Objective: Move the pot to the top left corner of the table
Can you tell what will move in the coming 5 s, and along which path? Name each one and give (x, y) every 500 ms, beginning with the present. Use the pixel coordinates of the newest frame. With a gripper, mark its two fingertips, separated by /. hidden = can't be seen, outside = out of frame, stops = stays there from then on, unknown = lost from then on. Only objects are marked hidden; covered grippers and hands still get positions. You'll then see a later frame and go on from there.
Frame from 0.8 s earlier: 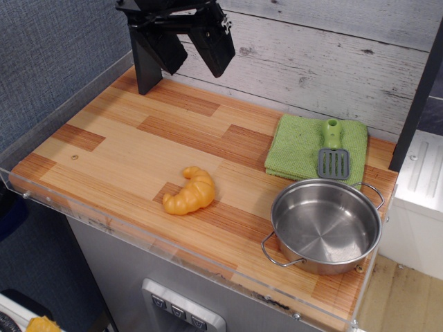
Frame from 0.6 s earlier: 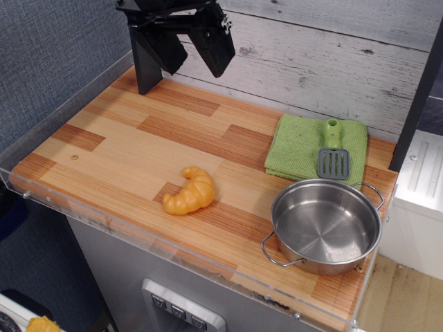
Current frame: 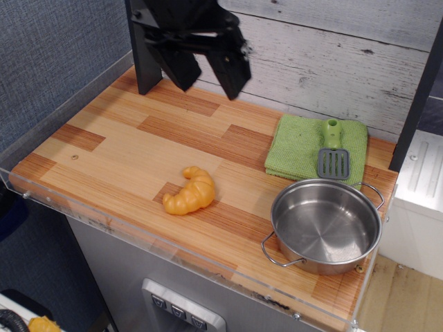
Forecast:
steel pot: (325, 226) (325, 226) (325, 226) (325, 226) (331, 226) (346, 225) (361, 224) (370, 213) (355, 160) (309, 98) (232, 73)
black robot gripper: (186, 91)/(233, 99) (217, 130)/(265, 147) (238, 168)/(287, 190) (251, 196)/(298, 220) (276, 202)/(319, 223) (292, 208)/(322, 222) (307, 215)/(325, 222) (317, 211)/(324, 212) (300, 167)/(308, 166) (257, 113)/(264, 111) (188, 87)/(195, 84)

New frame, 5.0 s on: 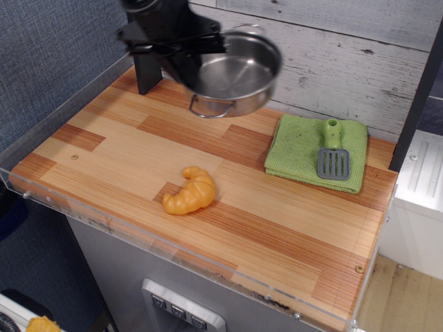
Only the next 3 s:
steel pot: (232, 73) (208, 79) (192, 95) (174, 109) (168, 113) stops
black robot gripper: (188, 87)/(195, 84) (166, 100)/(175, 93) (153, 119)/(165, 109) (138, 133)/(149, 124) (136, 139)/(147, 129) (132, 138)/(147, 127) (123, 141)/(157, 120)

